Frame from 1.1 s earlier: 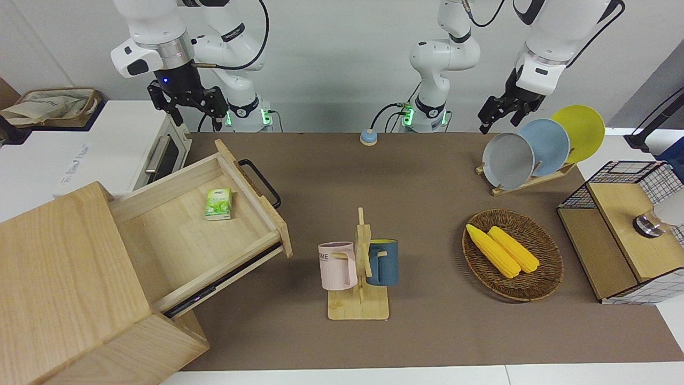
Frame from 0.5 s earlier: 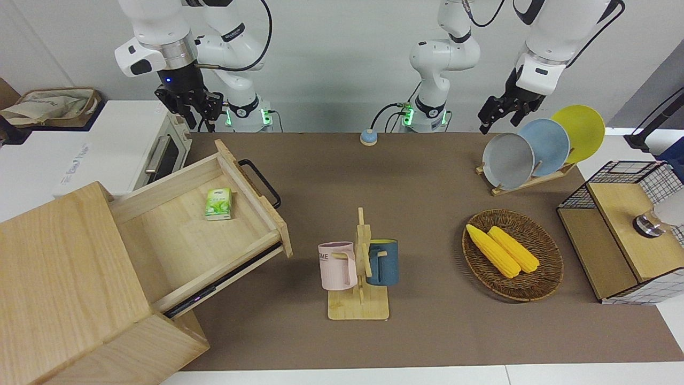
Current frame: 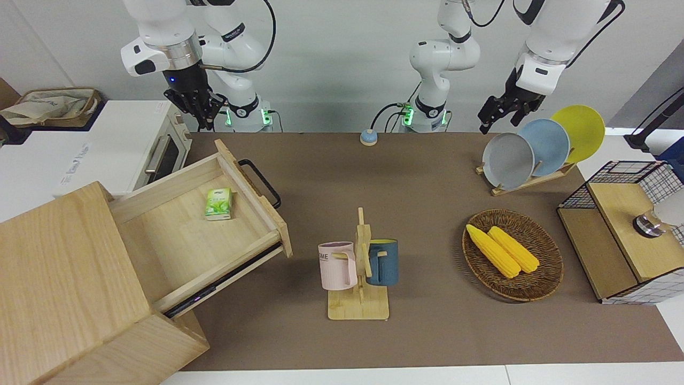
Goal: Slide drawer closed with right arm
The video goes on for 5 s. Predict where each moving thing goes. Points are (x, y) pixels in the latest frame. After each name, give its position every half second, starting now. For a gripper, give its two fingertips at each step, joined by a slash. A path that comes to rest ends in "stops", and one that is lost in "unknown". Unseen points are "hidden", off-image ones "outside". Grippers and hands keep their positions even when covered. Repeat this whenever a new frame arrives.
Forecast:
wooden drawer with black handle: (197, 230) (197, 230) (197, 230) (197, 230) (197, 230) (193, 232) (173, 243) (154, 253) (128, 268) (101, 283) (87, 290)
small green packet: (219, 203) (219, 203) (219, 203) (219, 203) (219, 203) (215, 205) (195, 216) (175, 226) hidden hidden hidden
robot's right gripper: (207, 126)/(212, 127) (238, 118)/(240, 119) (283, 126)/(285, 127) (303, 153)/(304, 154) (290, 181)/(290, 181) (273, 188)/(273, 188) (264, 194)/(264, 194) (234, 209)/(234, 209) (210, 222)/(210, 222) (184, 230)/(184, 230) (167, 237)/(167, 237)

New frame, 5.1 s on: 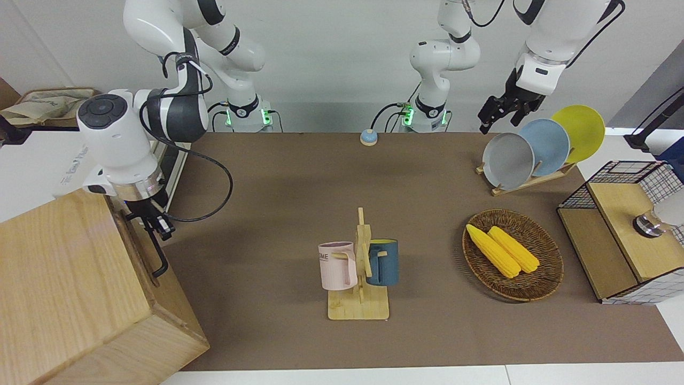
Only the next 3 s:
robot's right gripper: (167, 238)/(167, 238) (168, 239)/(168, 239) (198, 220)/(199, 221) (209, 186)/(226, 193) (200, 154)/(236, 159) (188, 132)/(225, 134) (190, 132)/(227, 133)

